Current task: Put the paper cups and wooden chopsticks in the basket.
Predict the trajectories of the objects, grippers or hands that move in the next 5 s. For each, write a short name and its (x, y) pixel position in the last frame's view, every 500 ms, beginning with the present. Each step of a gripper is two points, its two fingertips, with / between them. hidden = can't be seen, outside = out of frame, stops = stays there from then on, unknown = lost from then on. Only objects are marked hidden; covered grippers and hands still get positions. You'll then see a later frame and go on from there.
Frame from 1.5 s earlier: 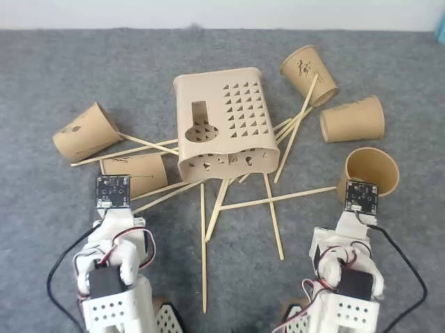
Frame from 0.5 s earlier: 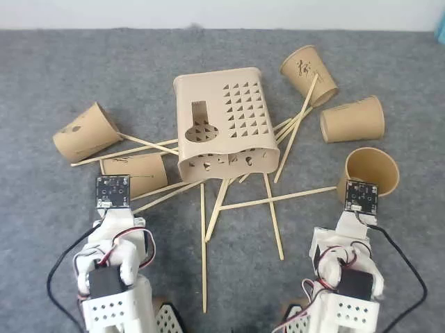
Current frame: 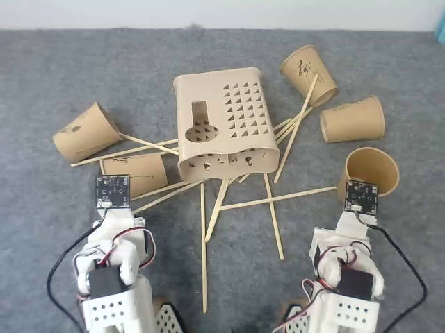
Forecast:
beige plastic basket: (225, 125) (225, 125) (225, 125) (225, 125) (225, 125) (225, 125) (225, 125) (224, 124) (220, 117) (220, 103) (217, 89)
left gripper: (120, 216)/(124, 216) (120, 203)/(125, 202) (120, 189)/(127, 188) (127, 179)/(156, 179) (152, 173)/(190, 179) (159, 165)/(201, 171) (163, 162)/(198, 164) (170, 158)/(195, 161) (168, 141)/(178, 141) (165, 110)/(173, 110) (161, 87)/(169, 87)
right gripper: (340, 232)/(345, 232) (331, 224)/(341, 225) (322, 216)/(337, 217) (318, 212)/(335, 214) (318, 212)/(335, 214) (323, 213)/(339, 214) stops

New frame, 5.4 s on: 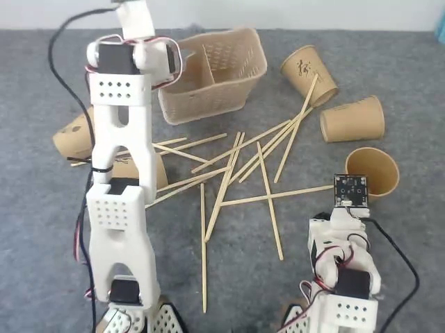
beige plastic basket: (211, 76) (207, 78) (205, 80) (223, 94) (229, 94) (227, 90) stops
left gripper: (156, 75)/(165, 72) (157, 70)/(175, 65) (159, 73)/(172, 69) (171, 84)/(180, 83) (173, 79)/(183, 79) (169, 75)/(210, 78) (154, 73)/(195, 74) (136, 111)/(168, 112) (118, 149)/(140, 150) (111, 164)/(129, 165) (111, 164)/(129, 165)
right gripper: (323, 213)/(339, 214) (323, 213)/(339, 214) (323, 213)/(339, 214) (323, 213)/(339, 214) (323, 213)/(339, 214) (323, 213)/(339, 214) (323, 213)/(339, 214) (336, 207)/(353, 209) (349, 201)/(366, 203) (375, 151)/(393, 154) (370, 119)/(387, 121)

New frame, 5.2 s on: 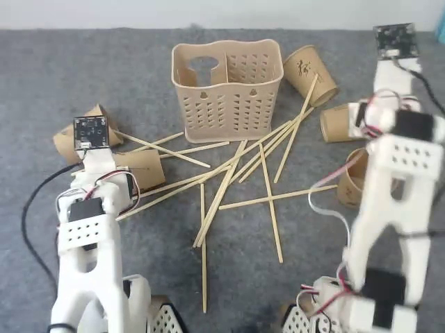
brown paper cup: (309, 76) (309, 76) (309, 76) (309, 75) (309, 75) (308, 74) (308, 73) (310, 73) (316, 75) (323, 77) (324, 77)
brown paper cup: (353, 120) (353, 120) (353, 120) (360, 126) (369, 133) (374, 139) (375, 144) (376, 148) (378, 149) stops
brown paper cup: (368, 176) (368, 176) (368, 176) (371, 183) (376, 192) (381, 205) (389, 222) (394, 233) stops
wooden chopstick: (296, 128) (296, 128) (296, 128) (302, 137) (309, 149) (314, 155) (317, 154) (318, 155) (319, 159) (319, 163) (319, 164)
right gripper: (367, 105)/(385, 108) (352, 86)/(368, 88) (337, 67)/(352, 69) (341, 86)/(356, 88) (350, 115)/(364, 116) (348, 122)/(362, 124) (330, 99)/(344, 101) (326, 86)/(340, 89) (342, 88)/(356, 92) (358, 91)/(372, 96) (353, 78)/(369, 83)

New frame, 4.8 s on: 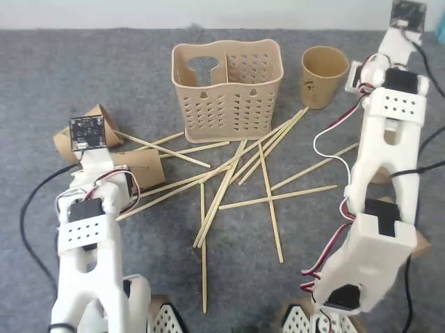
brown paper cup: (323, 76) (324, 77) (327, 79) (332, 83) (329, 82) (327, 81) (327, 81) (323, 85) (342, 38) (296, 15) (275, 32)
right gripper: (362, 81)/(377, 87) (340, 72)/(357, 76) (336, 78)/(351, 83) (341, 80)/(355, 86) (343, 77)/(357, 82) (341, 77)/(355, 82) (336, 83)/(348, 88) (334, 92)/(339, 96) (353, 51)/(358, 54) (310, 25)/(316, 29) (291, 40)/(298, 42)

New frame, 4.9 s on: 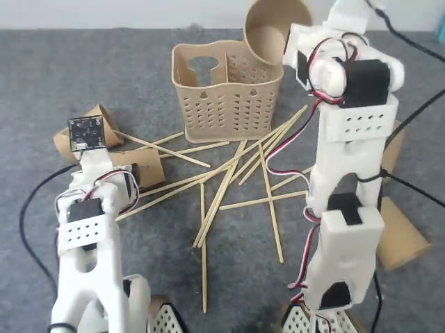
brown paper cup: (278, 29) (264, 42) (254, 56) (251, 66) stops
brown paper cup: (394, 233) (394, 233) (394, 233) (394, 233) (394, 233) (394, 233) (394, 233) (406, 218) (421, 199) (437, 180) (380, 138)
left gripper: (110, 164)/(136, 164) (110, 164)/(136, 164) (110, 164)/(136, 164) (110, 164)/(136, 164) (110, 164)/(136, 164) (111, 173)/(138, 174) (78, 184)/(103, 180) (71, 191)/(94, 186) (72, 198)/(94, 192) (74, 205)/(93, 198) (76, 205)/(95, 198)
right gripper: (293, 38)/(300, 41) (283, 47)/(290, 49) (275, 56)/(289, 56) (299, 74)/(324, 72) (358, 139)/(382, 142) (395, 213)/(412, 227) (401, 238)/(415, 253) (407, 227)/(419, 240) (416, 211)/(425, 221) (424, 194)/(431, 201) (376, 153)/(383, 156)

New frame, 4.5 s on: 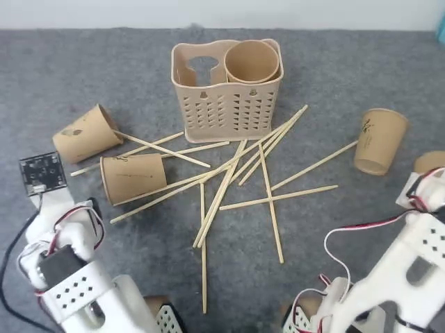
brown paper cup: (437, 180) (380, 138) (323, 96) (266, 54) (263, 49) (262, 46) stops
brown paper cup: (132, 178) (132, 178) (132, 178) (132, 178) (132, 178) (133, 177) (134, 177) (134, 177) (134, 175) (133, 169) (129, 159)
left gripper: (74, 205)/(93, 198) (76, 205)/(95, 198) (77, 204)/(97, 197) (79, 204)/(99, 197) (80, 203)/(100, 196) (82, 202)/(102, 195) (86, 200)/(106, 194) (91, 195)/(113, 190) (97, 182)/(118, 177) (105, 170)/(118, 163) (108, 167)/(117, 160)
right gripper: (424, 194)/(431, 201) (376, 153)/(383, 156) (328, 111)/(335, 111) (280, 69)/(287, 65) (278, 62)/(292, 55) (290, 72)/(312, 64) (324, 107)/(354, 102) (339, 137)/(372, 134) (335, 156)/(362, 155) (345, 171)/(364, 172) (351, 182)/(368, 185)

